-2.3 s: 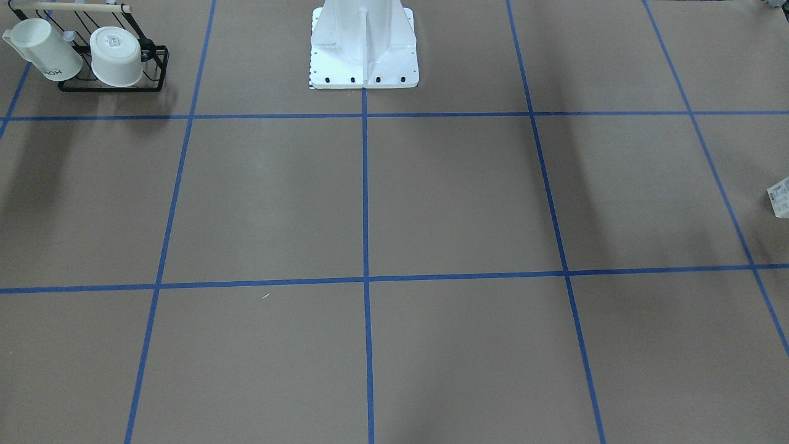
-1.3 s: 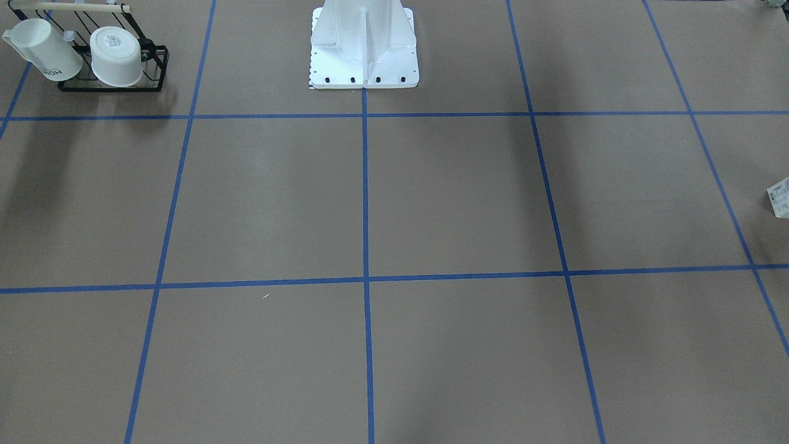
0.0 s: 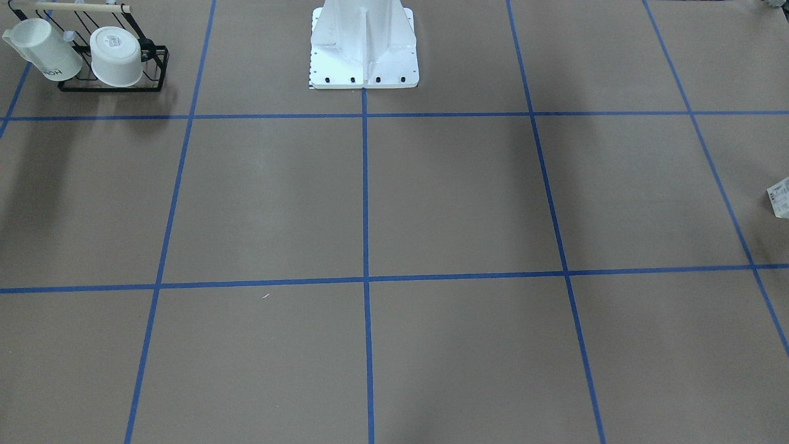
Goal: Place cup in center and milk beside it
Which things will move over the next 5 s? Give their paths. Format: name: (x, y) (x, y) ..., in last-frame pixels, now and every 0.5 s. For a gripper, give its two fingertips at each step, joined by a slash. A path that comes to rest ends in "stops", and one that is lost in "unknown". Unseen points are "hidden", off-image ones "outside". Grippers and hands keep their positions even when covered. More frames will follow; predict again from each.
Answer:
white mug with black lettering: hidden hidden hidden hidden hidden hidden hidden hidden (106, 229) (226, 211) (340, 193)
robot's right gripper: outside outside outside outside outside outside outside outside (145, 212)/(143, 213) (295, 188)/(293, 188) (363, 184)/(361, 184)

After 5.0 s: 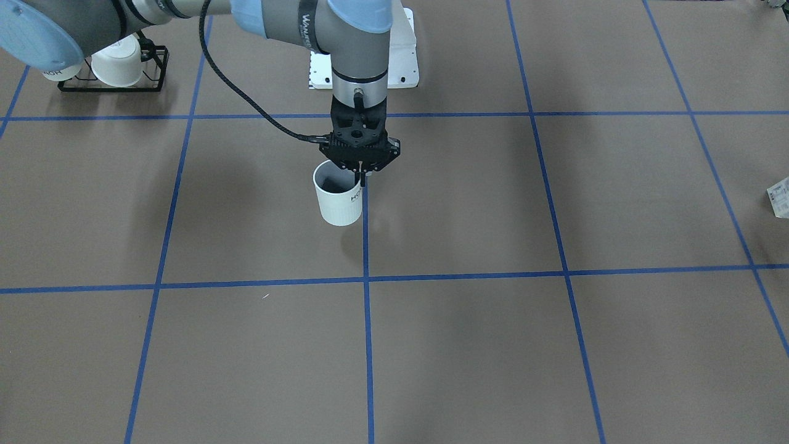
white mug with black lettering: (339, 194) (350, 188) (361, 182) (366, 182) (368, 184) stops
robot's right gripper: (361, 184)/(359, 184) (380, 174)/(378, 174) (385, 170)/(384, 170) (389, 179)/(387, 179) (409, 183)/(381, 185) (384, 187)/(326, 192) (127, 258)/(54, 277) outside outside stops

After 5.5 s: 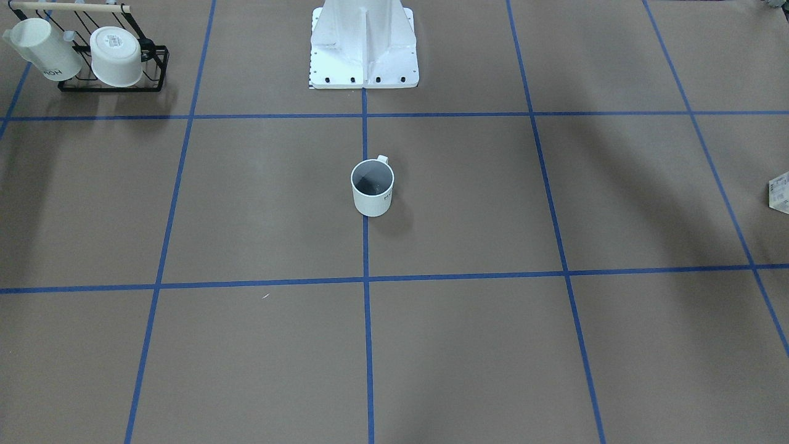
blue and white milk carton: (782, 192) (781, 193) (780, 194) (780, 194) (778, 194) (774, 194) (750, 193) (683, 189) (572, 184) (474, 180) (447, 177)
robot's left gripper: outside outside outside outside outside outside outside (731, 182)/(709, 175) (606, 182)/(583, 176) (483, 167)/(458, 165) (439, 164)/(415, 163)

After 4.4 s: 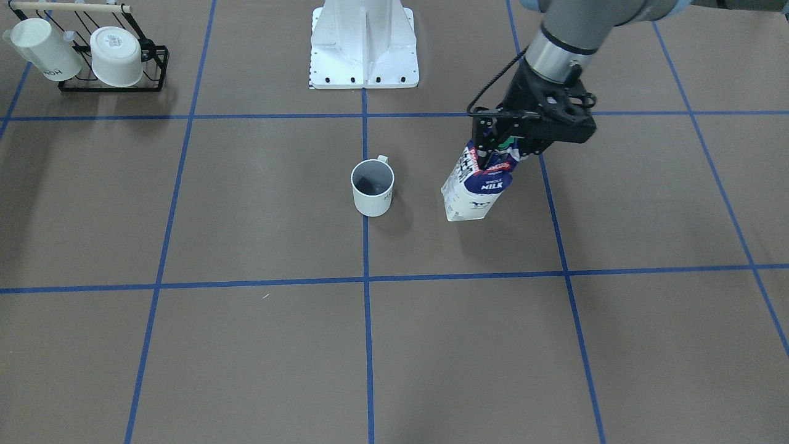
blue and white milk carton: (480, 180) (452, 178) (425, 176) (416, 173) stops
robot's left gripper: (506, 170)/(481, 167) (441, 163)/(417, 162) (434, 163)/(410, 163) (446, 153)/(399, 150) (496, 150)/(441, 146) (665, 171)/(603, 161) outside outside outside outside outside

